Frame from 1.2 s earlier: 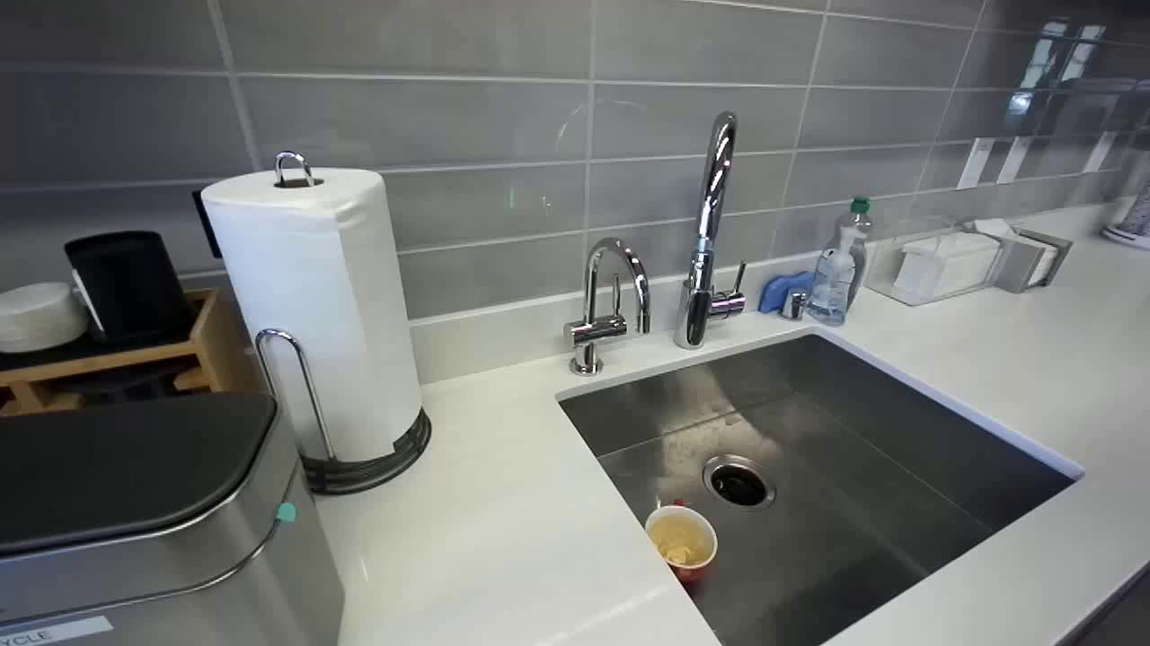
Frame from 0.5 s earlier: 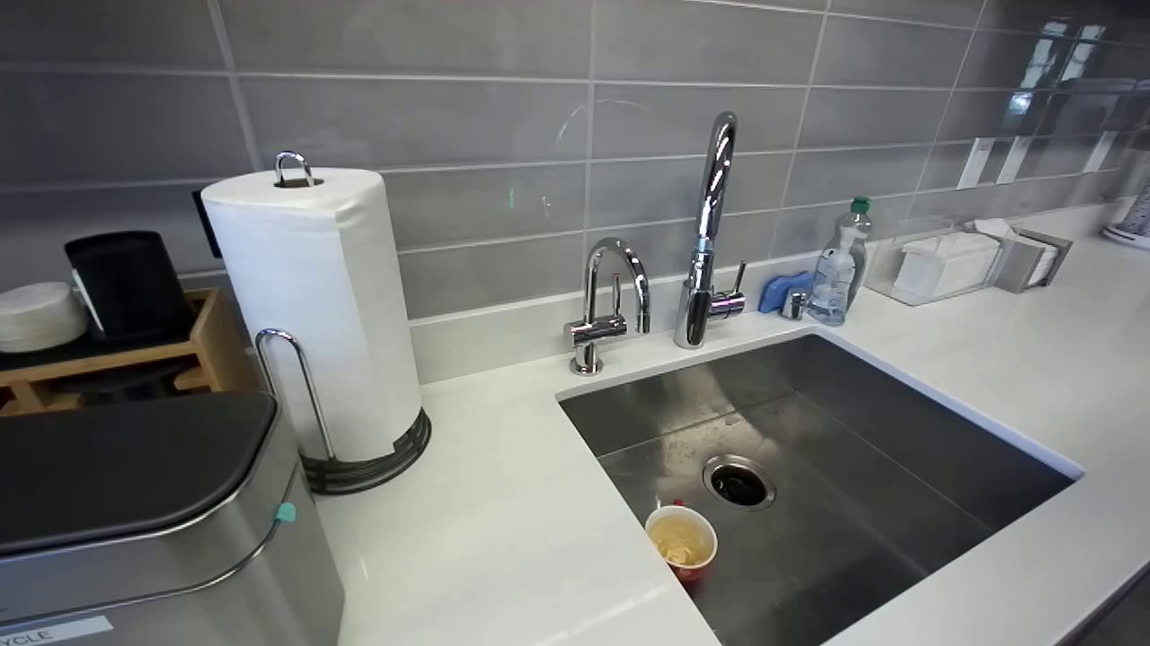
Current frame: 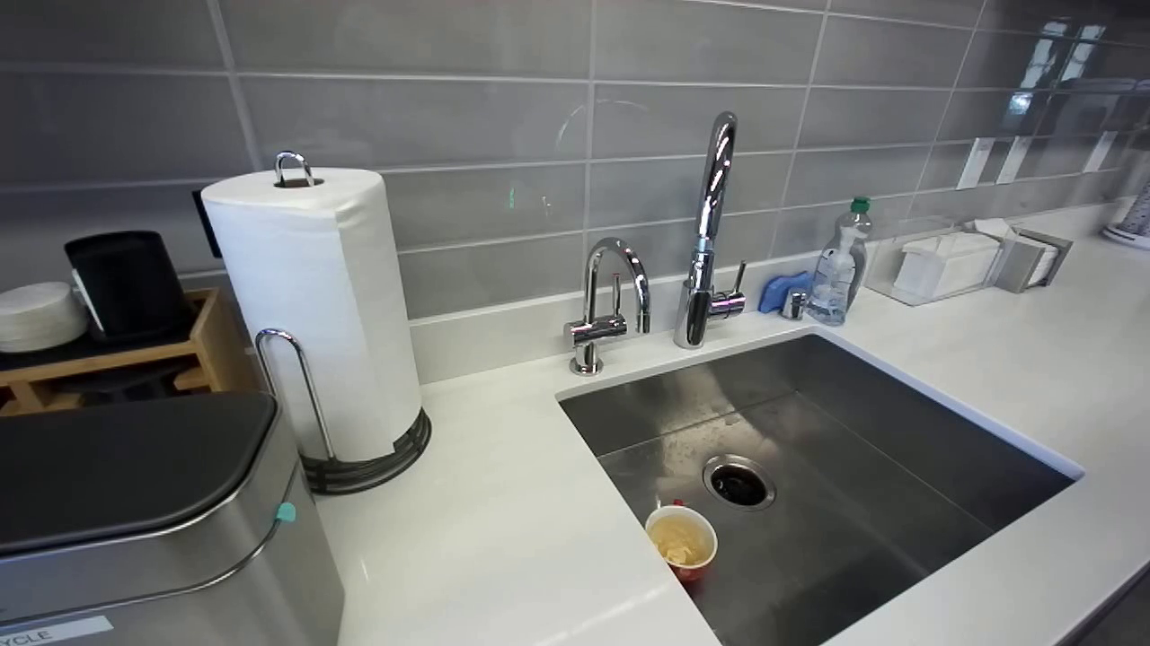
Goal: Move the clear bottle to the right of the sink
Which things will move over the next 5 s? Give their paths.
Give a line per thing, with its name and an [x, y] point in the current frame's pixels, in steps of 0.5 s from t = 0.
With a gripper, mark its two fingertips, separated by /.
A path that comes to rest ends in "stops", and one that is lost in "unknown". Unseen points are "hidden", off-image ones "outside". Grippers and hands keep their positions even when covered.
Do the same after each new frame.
gripper: outside outside [1020, 171]/[962, 172] [959, 176]/[904, 180] [948, 191]/[893, 194] [947, 190]/[892, 193] [926, 219]/[869, 223] [892, 230]/[839, 234] [876, 231]/[826, 232] [857, 235]/[829, 235] [857, 237]/[841, 237]

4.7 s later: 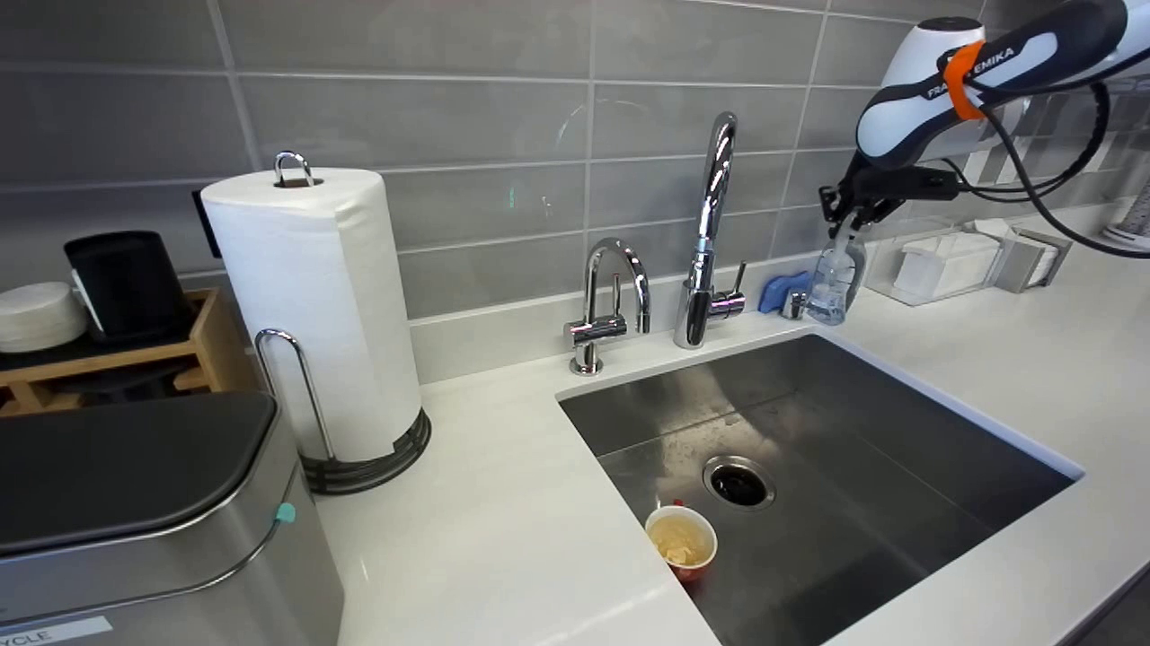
clear pump bottle: [832, 280] [861, 279] [886, 274] [917, 266] [936, 279] [944, 293] [936, 305] [928, 317] stops
gripper: [850, 236]/[834, 236] [875, 240]/[857, 241] [902, 233]/[882, 232] [946, 229]/[926, 225] [986, 242]/[965, 236] [981, 247]/[959, 241] [968, 259]/[947, 253] [963, 270]/[943, 263] [970, 275]/[933, 263] [988, 257]/[922, 241] [1021, 230]/[939, 222]

